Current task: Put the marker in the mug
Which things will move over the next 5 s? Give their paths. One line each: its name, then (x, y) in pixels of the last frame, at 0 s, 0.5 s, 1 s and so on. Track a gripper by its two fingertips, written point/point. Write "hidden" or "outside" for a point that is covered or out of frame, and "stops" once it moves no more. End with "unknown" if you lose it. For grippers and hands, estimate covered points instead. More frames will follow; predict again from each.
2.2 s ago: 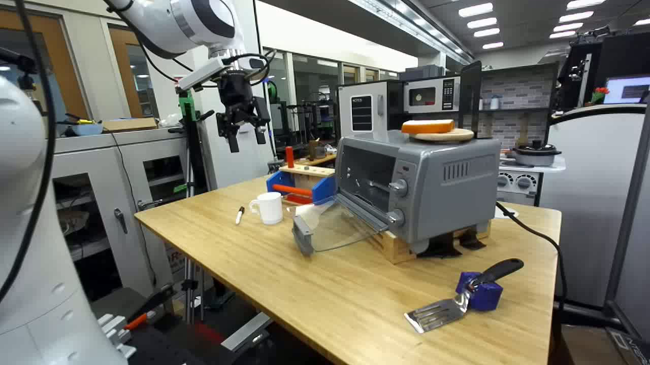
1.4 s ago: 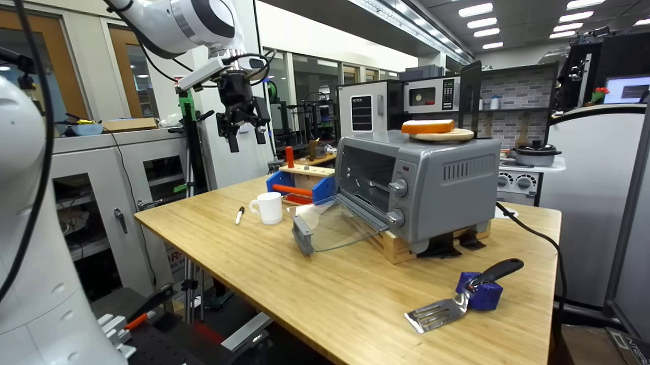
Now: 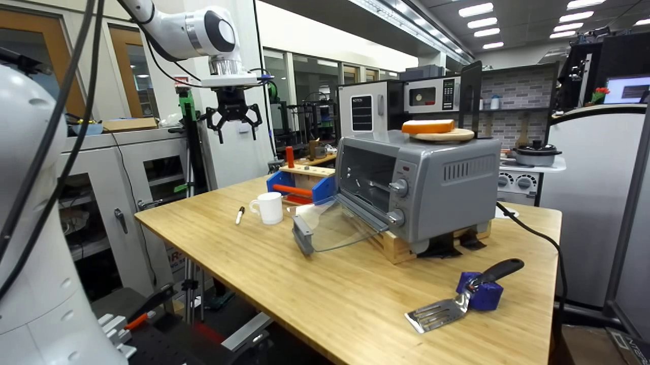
gripper: (254, 140)/(224, 143) (261, 145)/(233, 151) (267, 143)/(240, 151) (265, 144)/(238, 151) (248, 153)/(220, 158) (245, 172)/(218, 176) (238, 184)/(211, 187) (241, 188)/(214, 190) (242, 198)/(214, 199) (246, 203)/(218, 203) (256, 195)/(229, 197)

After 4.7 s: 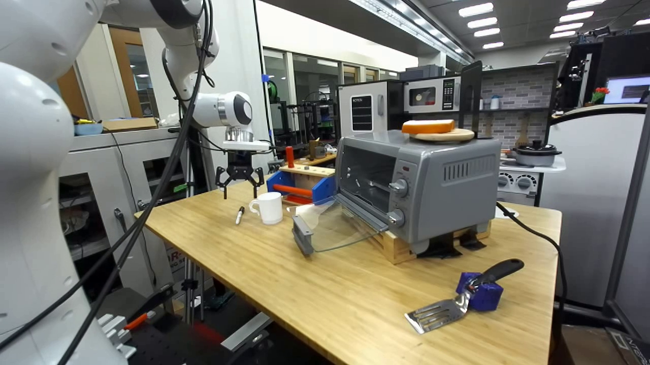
white marker with black cap: (240, 215) (240, 215) (240, 215) (240, 215) (240, 215) (240, 215) (240, 215) (240, 215) (240, 214) (238, 209) (233, 198)
gripper: (254, 198)/(227, 199) (256, 195)/(229, 197) (265, 181)/(240, 183) (250, 190)/(225, 190) (249, 198)/(224, 198) (251, 205)/(226, 205) (250, 207)/(225, 207) (249, 209)/(227, 209) (242, 212)/(234, 211) (243, 211)/(239, 211) (236, 205)/(232, 205)

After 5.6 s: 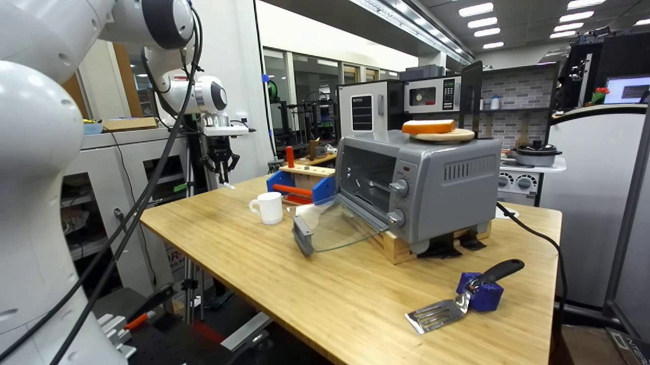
white marker with black cap: (226, 185) (228, 181) (229, 177) (232, 175) (246, 180) (251, 180) (250, 176) (254, 176) (264, 178) stops
gripper: (226, 183)/(222, 183) (228, 165)/(225, 166) (223, 158)/(219, 159) (229, 165)/(225, 165) (246, 174)/(242, 175) (251, 172)/(247, 173) (248, 161)/(244, 162) (254, 167)/(250, 167) (262, 168)/(258, 169) (274, 167)/(270, 168) (266, 171)/(263, 173)

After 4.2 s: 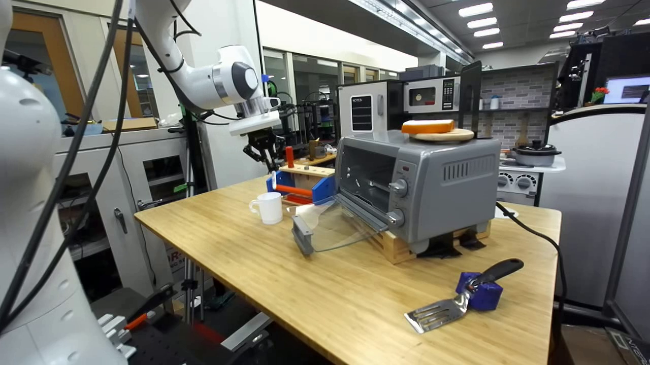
white marker with black cap: (273, 178) (268, 178) (265, 181) (264, 181) (263, 179) (255, 173) (250, 169) (251, 170) (254, 171) (257, 174) (260, 176)
gripper: (275, 169)/(270, 170) (268, 167)/(264, 169) (266, 174)/(262, 175) (265, 174)/(261, 175) (264, 173)/(260, 174) (254, 160)/(250, 160) (251, 160)/(247, 160) (252, 161)/(249, 162) (254, 161)/(250, 162) (258, 164)/(255, 165) (261, 164)/(257, 165)

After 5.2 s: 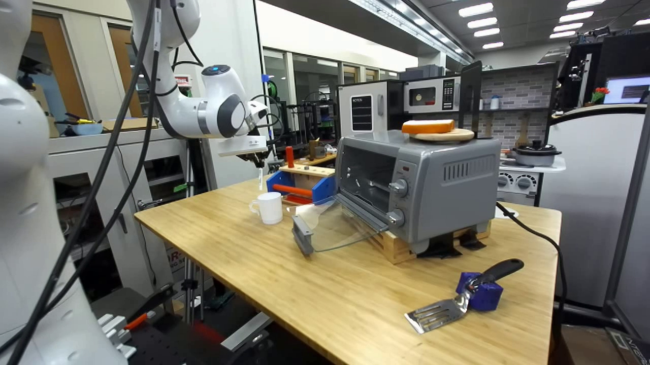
white marker with black cap: (261, 176) (266, 176) (265, 179) (265, 183) (264, 186) (264, 186) (273, 189) (273, 196) (272, 204) stops
gripper: (262, 164)/(258, 165) (267, 163)/(263, 164) (269, 167)/(265, 168) (270, 170)/(266, 170) (266, 175)/(262, 175) (267, 176)/(263, 177) (278, 179)/(275, 179) (277, 179)/(267, 179) (282, 178)/(260, 177) (264, 160)/(239, 162) (247, 151)/(220, 156)

